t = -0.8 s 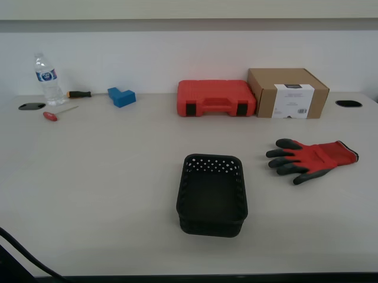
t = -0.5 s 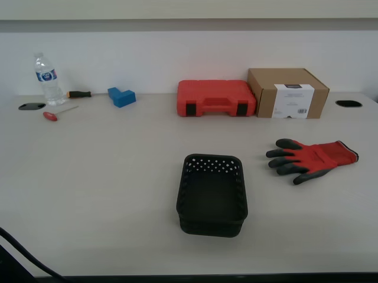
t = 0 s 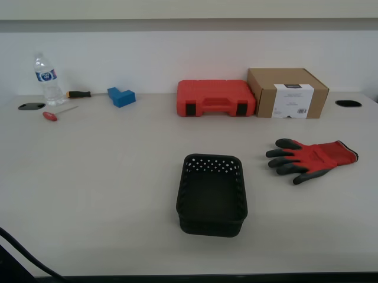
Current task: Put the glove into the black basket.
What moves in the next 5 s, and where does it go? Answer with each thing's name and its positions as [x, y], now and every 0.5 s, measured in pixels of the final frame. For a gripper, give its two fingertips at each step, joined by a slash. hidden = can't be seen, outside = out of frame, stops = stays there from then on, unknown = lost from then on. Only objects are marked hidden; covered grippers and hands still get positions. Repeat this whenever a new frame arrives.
red and black work glove: [311, 159] [311, 159] [311, 159] [311, 159] [311, 159] [311, 159] [312, 159] [312, 158] [316, 157] [313, 143] [275, 109]
black robot gripper: outside outside outside outside [348, 96]/[351, 98] [334, 126]/[337, 128] [327, 142]/[335, 143] [321, 156]/[335, 156] [321, 163]/[332, 163] [321, 137]/[325, 139] [285, 90]/[288, 91]

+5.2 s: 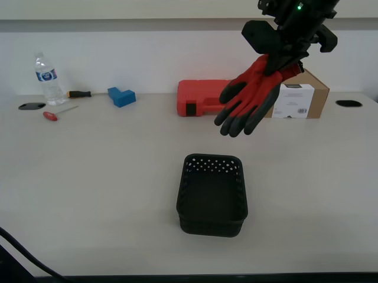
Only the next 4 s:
red and black work glove: [255, 94] [219, 149] [223, 168] [226, 179] stops
black robot gripper: [265, 73]/[268, 75] [221, 123]/[225, 124] [218, 138]/[229, 135] [213, 132]/[228, 128] [210, 125]/[225, 120] stops

